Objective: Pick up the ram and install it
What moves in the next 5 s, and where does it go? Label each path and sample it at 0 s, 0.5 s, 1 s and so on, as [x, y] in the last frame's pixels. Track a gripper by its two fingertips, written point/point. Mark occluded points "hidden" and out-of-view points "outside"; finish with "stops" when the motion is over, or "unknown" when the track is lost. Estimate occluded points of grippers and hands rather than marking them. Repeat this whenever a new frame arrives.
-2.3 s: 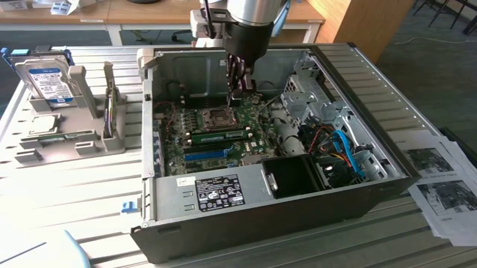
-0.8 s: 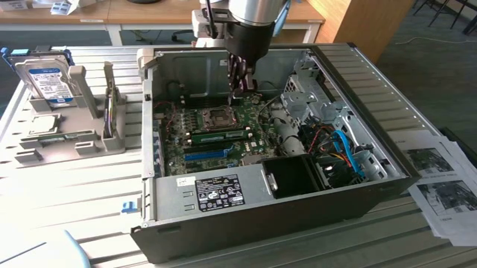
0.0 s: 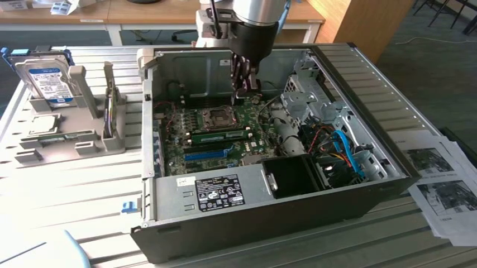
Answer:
black robot gripper: [238, 105]/[237, 103] [240, 105]/[239, 103] [242, 105]/[240, 103] [243, 105]/[242, 103] [245, 105]/[243, 103] [246, 105]/[245, 103] [248, 105]/[247, 103] stops

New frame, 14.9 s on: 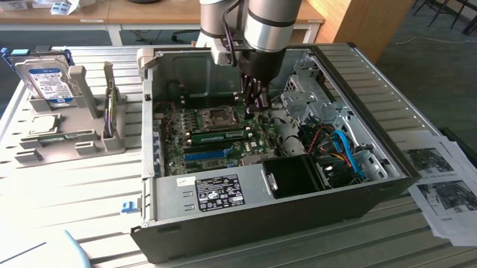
black robot gripper: [249, 119]/[247, 117] [249, 120]/[247, 118] [249, 121]/[247, 119] [248, 122]/[247, 120] [248, 124]/[247, 121] [248, 125]/[247, 123] stops

